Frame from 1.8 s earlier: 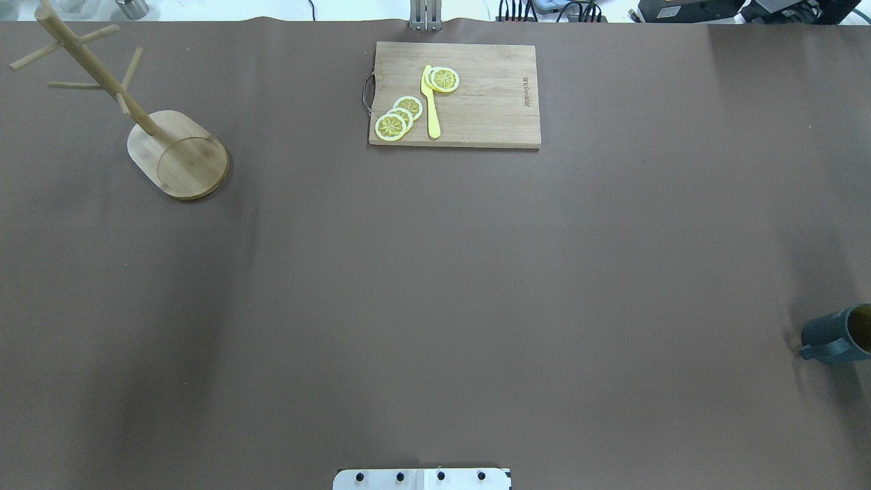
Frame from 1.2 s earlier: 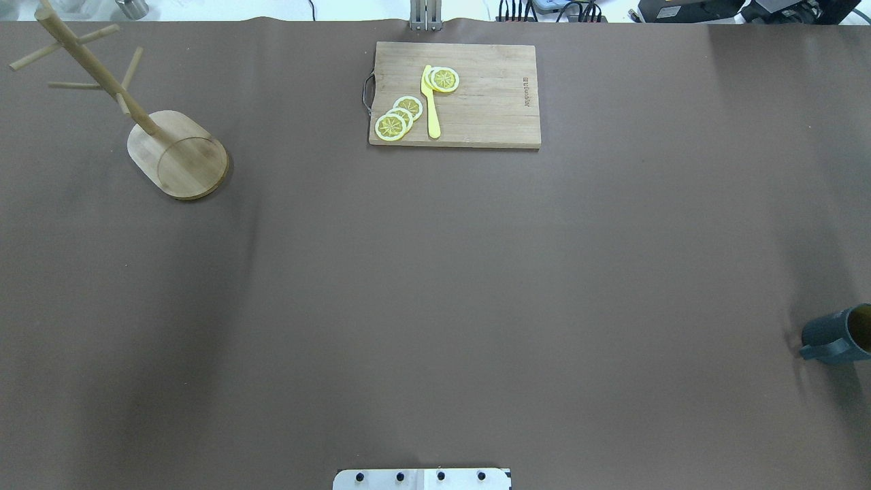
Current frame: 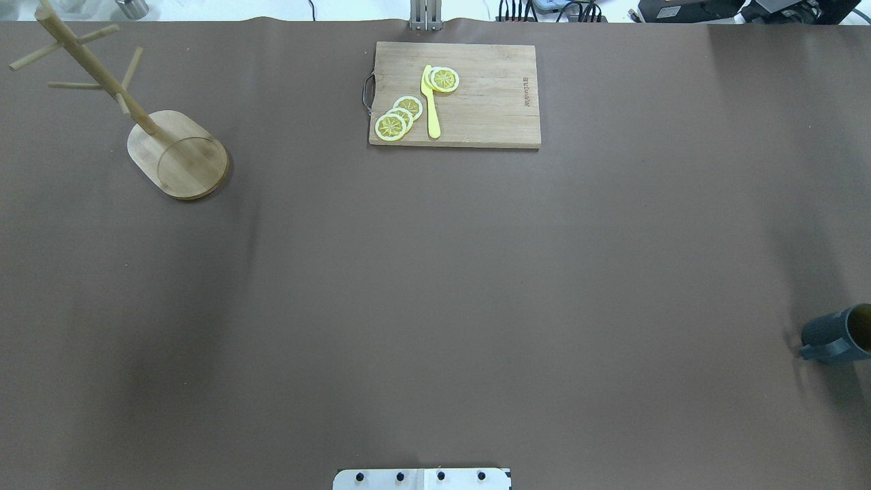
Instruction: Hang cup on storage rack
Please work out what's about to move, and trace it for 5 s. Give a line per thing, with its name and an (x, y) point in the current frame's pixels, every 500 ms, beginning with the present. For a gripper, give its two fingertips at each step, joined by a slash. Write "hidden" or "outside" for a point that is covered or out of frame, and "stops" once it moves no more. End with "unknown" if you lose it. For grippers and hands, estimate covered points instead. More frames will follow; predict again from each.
blue mug: (840, 333) (840, 333) (840, 333) (840, 333) (840, 333) (841, 333) (840, 329) (839, 308) (823, 250) (776, 197) (697, 175)
robot's right gripper: outside outside outside outside outside outside outside outside (866, 252)/(869, 252) (822, 194)/(824, 195) (741, 177)/(744, 178)

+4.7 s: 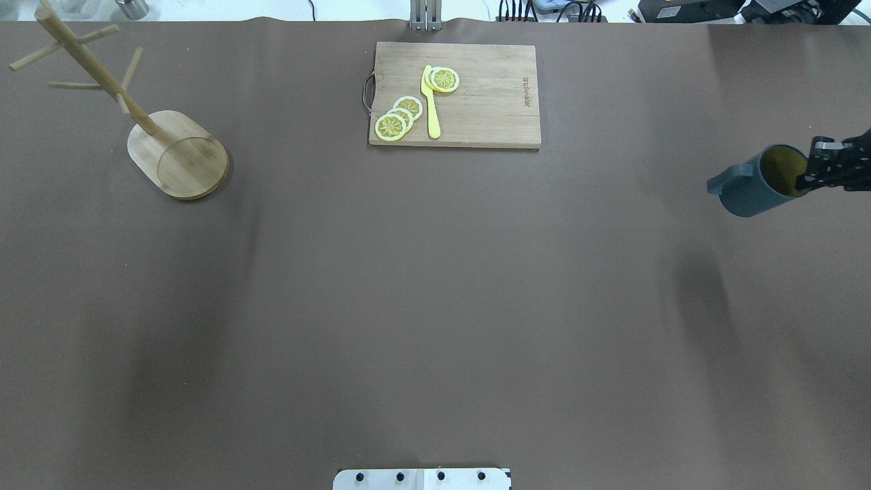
blue mug: (759, 181) (666, 179) (566, 194) (489, 215) (437, 227) (431, 228) (425, 228) stops
robot's right gripper: (803, 185)/(806, 186) (706, 175)/(709, 177) (599, 202)/(601, 204) (510, 227)/(512, 229) (449, 238)/(451, 240) (435, 235)/(436, 237) (428, 229)/(439, 243) (424, 201)/(459, 240) (488, 164)/(534, 200) (613, 145)/(669, 167) (765, 155)/(829, 163)

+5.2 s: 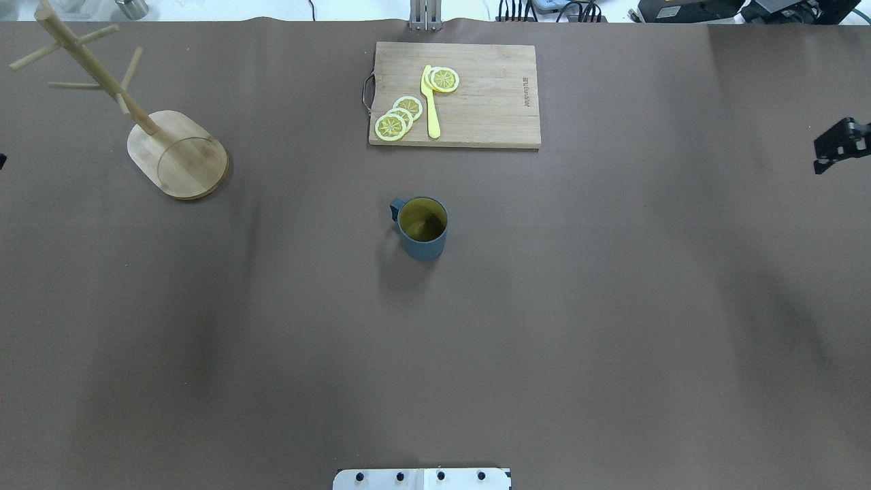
robot's left gripper: outside/(4, 164) (81, 164)/(105, 198) (207, 173)/(229, 210) (284, 196)/(306, 232) (330, 191)/(355, 229) (351, 199)/(378, 236) (362, 206)/(391, 236) (367, 206)/(395, 232) (372, 203)/(398, 225) (373, 197)/(396, 216) (380, 195)/(402, 213)
robot's right gripper: (821, 169)/outside outside outside outside stops

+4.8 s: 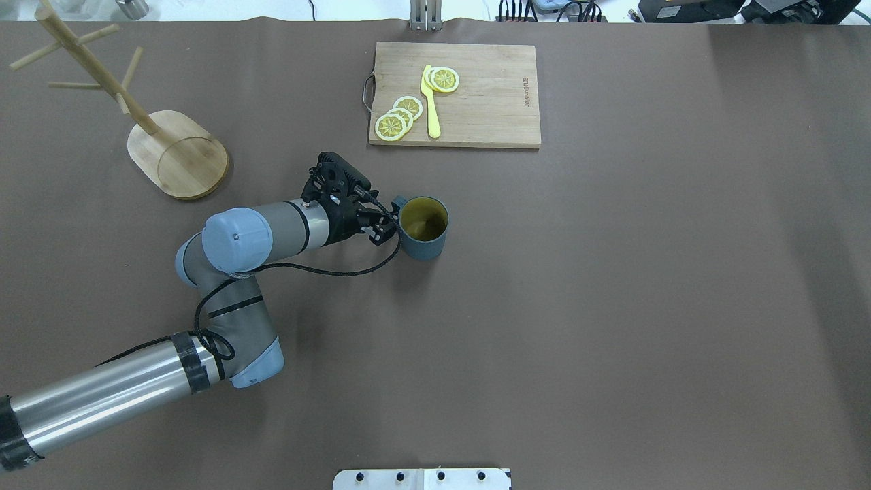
blue mug: (422, 227) (426, 227) (425, 226) (420, 218) (426, 209) (433, 195) (439, 183) (444, 171) (425, 133) (390, 92) (351, 59)
robot's left gripper: (377, 195)/(399, 214) (383, 196)/(405, 213) (388, 199)/(405, 212) (397, 204)/(398, 205) (401, 199)/(402, 200) (412, 191)/(413, 192) (424, 195)/(426, 196) (426, 195)/(428, 194) (416, 161)/(417, 160) (400, 125)/(401, 123) (377, 105)/(377, 103)

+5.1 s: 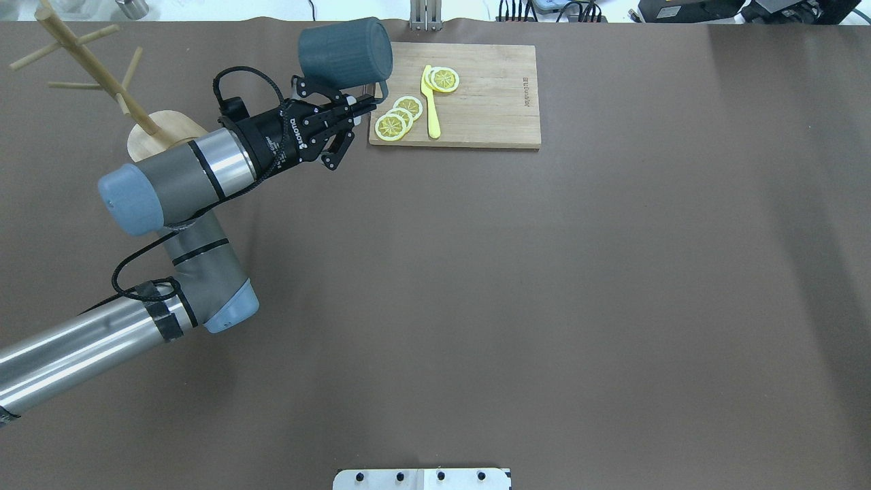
blue mug: (346, 56) (282, 24) (226, 13) (185, 25) (148, 17) (131, 16) (125, 25) (122, 30) (123, 31) stops
robot's left gripper: (373, 101)/(372, 99) (315, 58)/(314, 55) (267, 47)/(266, 44) (227, 62)/(225, 60) (185, 46)/(183, 44) (170, 55)/(168, 53) (164, 64)/(162, 62) (165, 66)/(163, 64) stops

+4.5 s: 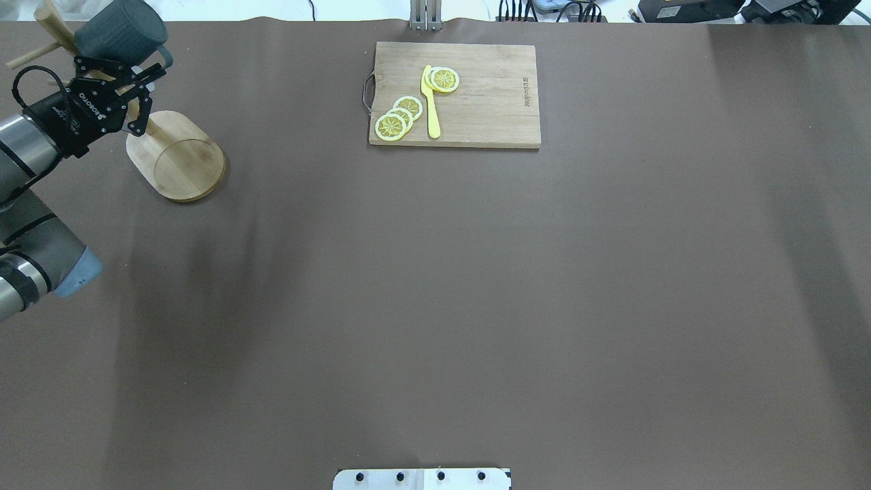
robot's left gripper: (164, 71)/(162, 68) (164, 71)/(162, 69) (169, 79)/(158, 64) (171, 99)/(132, 51) (155, 106)/(110, 51) (138, 110)/(87, 54) (125, 117)/(69, 56) (145, 149)/(96, 95) (139, 177)/(104, 149) (125, 203)/(110, 214) (110, 206)/(112, 242)

